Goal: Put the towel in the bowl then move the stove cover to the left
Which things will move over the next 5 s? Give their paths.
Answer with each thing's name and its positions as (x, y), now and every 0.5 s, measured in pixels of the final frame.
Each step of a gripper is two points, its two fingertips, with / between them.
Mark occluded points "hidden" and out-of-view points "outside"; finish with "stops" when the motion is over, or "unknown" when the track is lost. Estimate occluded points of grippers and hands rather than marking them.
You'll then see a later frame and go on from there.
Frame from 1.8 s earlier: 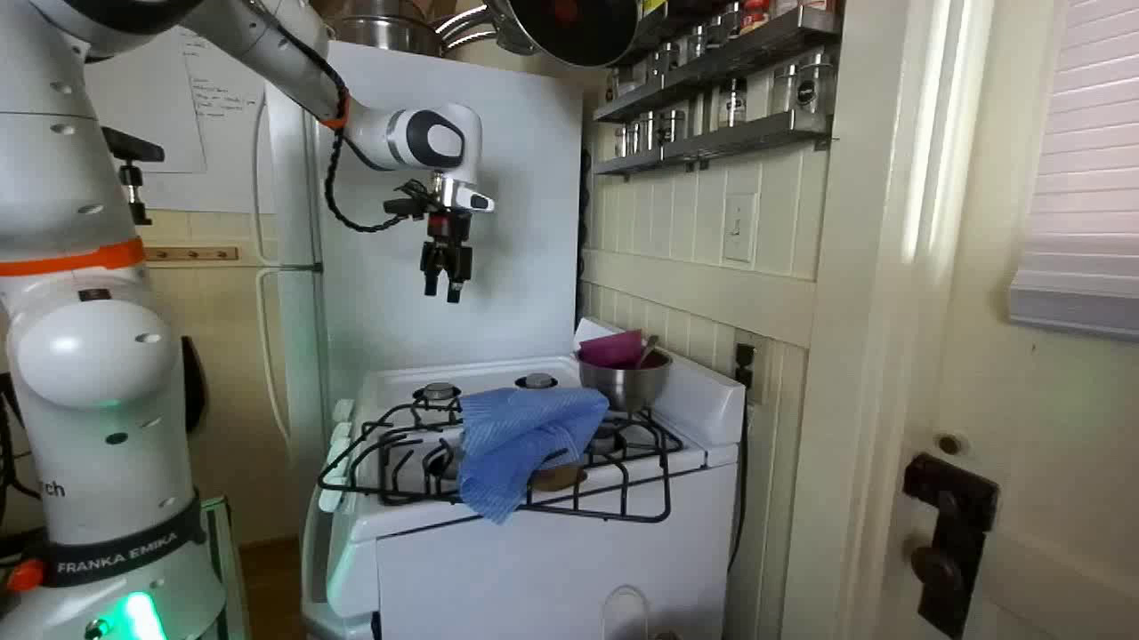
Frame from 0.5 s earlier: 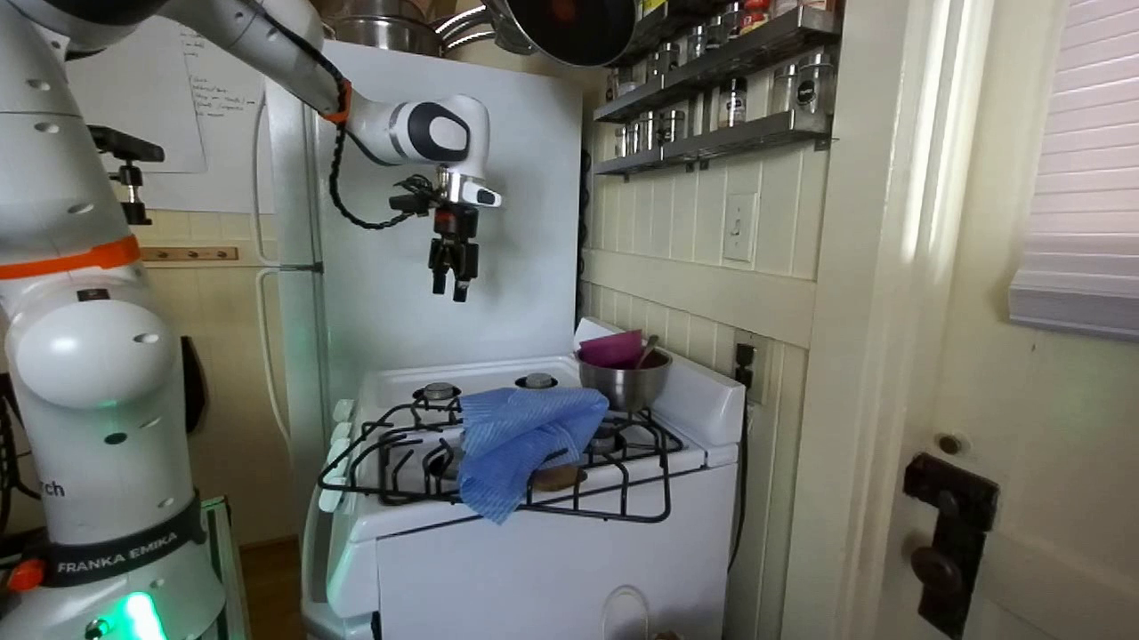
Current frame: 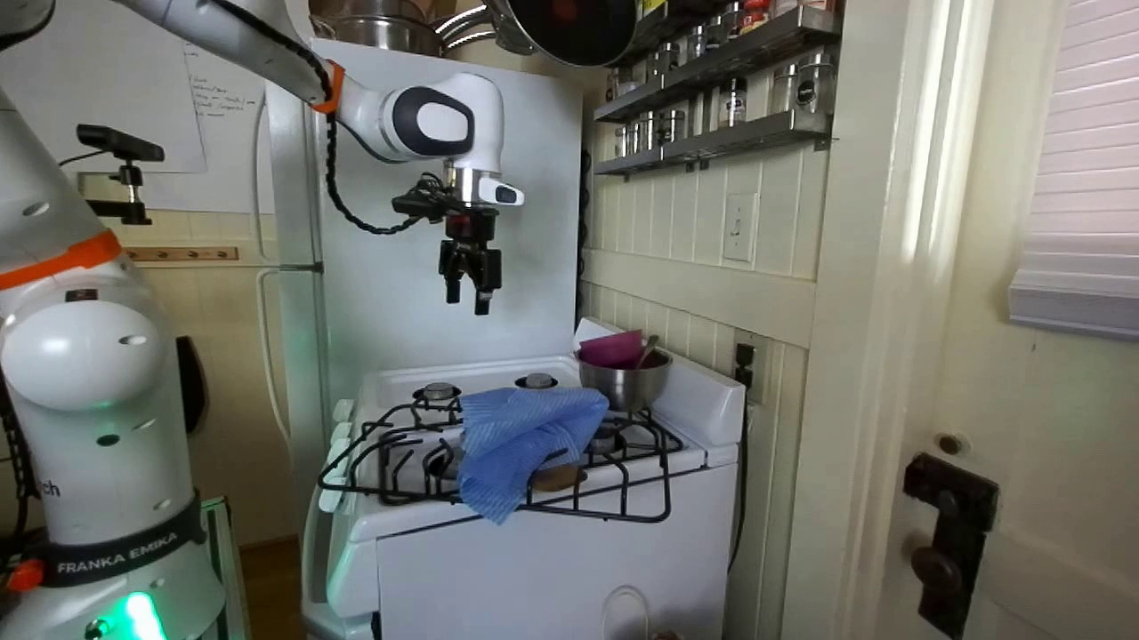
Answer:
blue towel: (520, 441) (520, 441) (520, 441) (520, 441) (520, 441) (520, 441) (520, 441) (521, 439) (529, 423) (547, 356) (575, 315)
gripper: (481, 315)/(454, 305) (515, 329)/(480, 308) (522, 338)/(488, 316) (531, 385)/(497, 352) (548, 407)/(511, 371) (550, 418)/(513, 381) (541, 427)/(510, 395) (541, 415)/(531, 404) (546, 376)/(545, 375) (564, 251)/(563, 251) (565, 206)/(564, 206)

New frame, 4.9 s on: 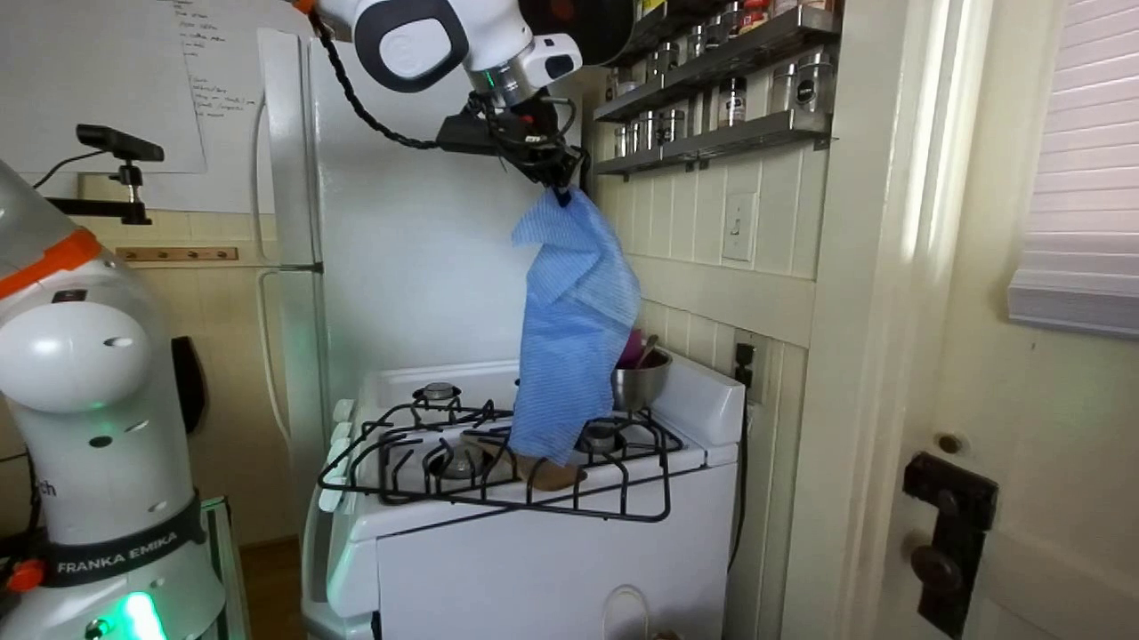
blue towel: (571, 320) (600, 280) (616, 220) (634, 256) (635, 291) (634, 313) (635, 327) (640, 333) (646, 339) stops
gripper: (565, 205)/(564, 205) (598, 172)/(597, 172) (614, 114)/(614, 115) (645, 170)/(644, 170) (648, 217)/(648, 217) (636, 268)/(635, 267) (650, 291)/(650, 291) (673, 305)/(656, 299) (661, 259)/(625, 258) (599, 270)/(562, 265) (589, 282)/(553, 276)

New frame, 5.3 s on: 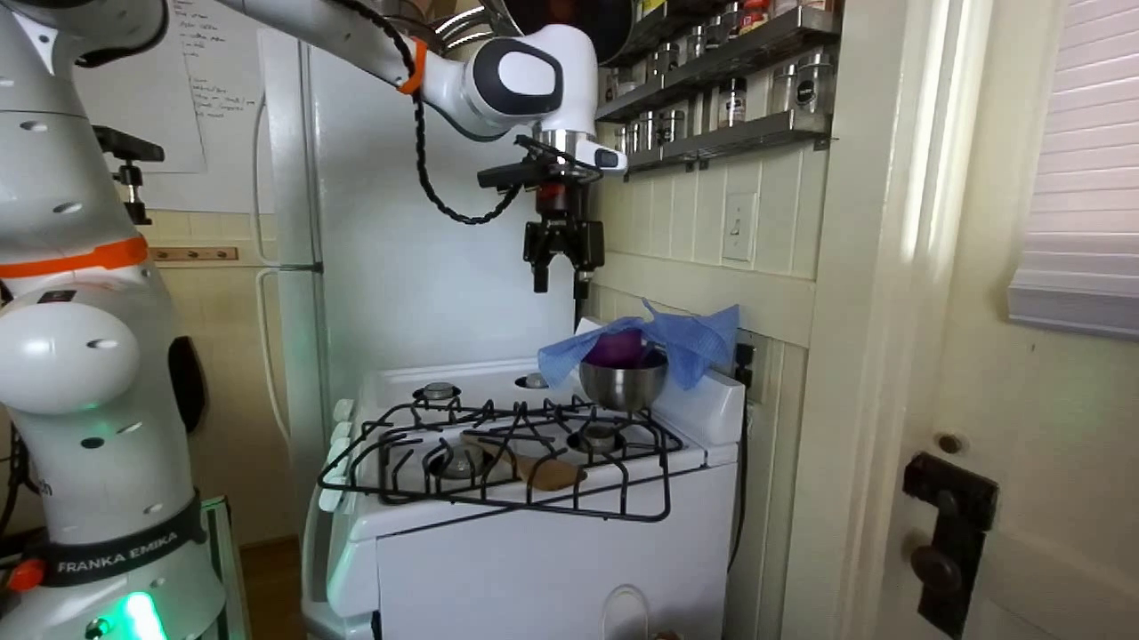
gripper: (580, 300)/(542, 295) (532, 364)/(498, 351) (536, 390)/(507, 377) (530, 398)/(503, 384) (517, 431)/(494, 412) (527, 442)/(500, 422) (527, 442)/(499, 422) (522, 452)/(495, 431) (521, 452)/(506, 440) (521, 449)/(511, 441) (513, 447)/(504, 440)

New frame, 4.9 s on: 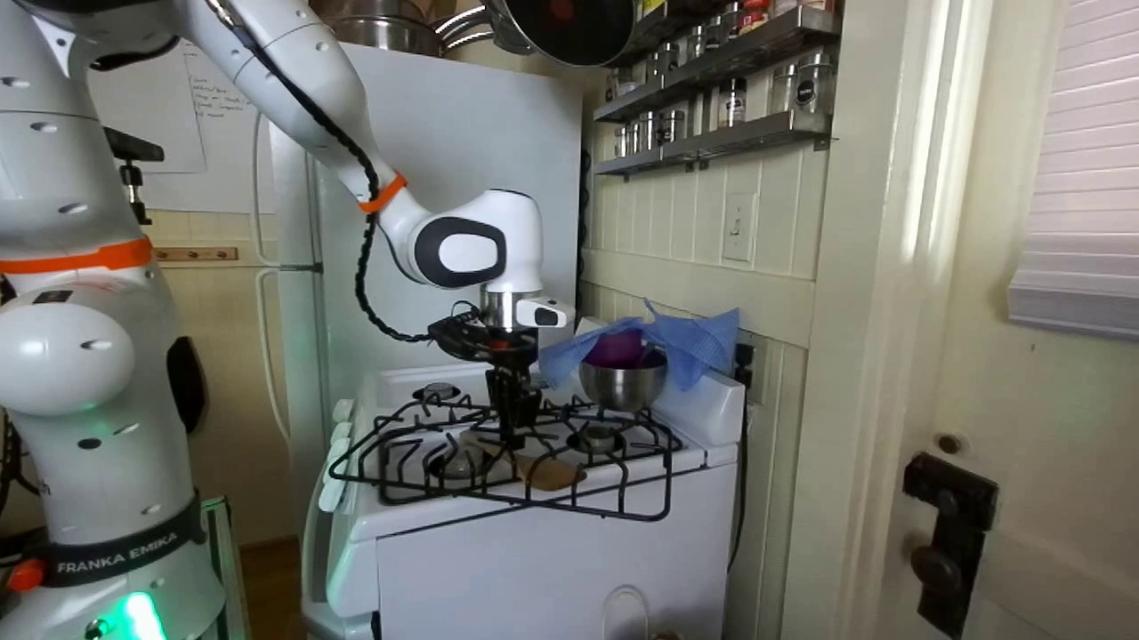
black metal stove grate: (514, 453) (501, 448) (492, 438) (473, 418) (478, 366) (487, 316) (501, 281) (509, 275) (508, 276) (483, 290) (473, 300)
gripper: (518, 448)/(508, 440) (503, 441)/(495, 434) (493, 431)/(487, 424) (467, 414)/(462, 408) (474, 361)/(469, 359) (496, 309)/(489, 312) (514, 269)/(504, 273) (526, 266)/(514, 270) (523, 272)/(511, 276) (481, 294)/(472, 296) (488, 291)/(478, 293)

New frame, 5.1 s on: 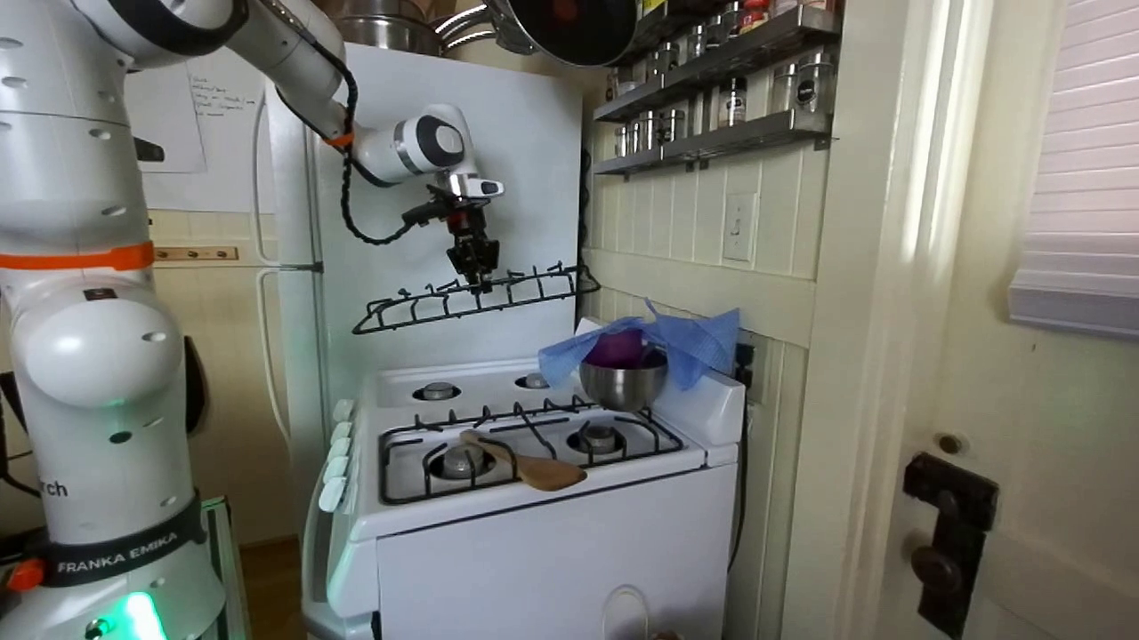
black metal stove grate: (477, 300) (474, 320) (480, 328) (487, 333) (490, 345) (491, 356) (486, 364) stops
gripper: (489, 293)/(479, 294) (484, 314)/(474, 316) (491, 321)/(480, 323) (498, 322)/(487, 324) (503, 337)/(493, 338) (500, 350)/(489, 351) (497, 355)/(486, 356) (492, 357)/(480, 357) (489, 365)/(478, 364) (489, 372)/(477, 371) (500, 363)/(488, 364)

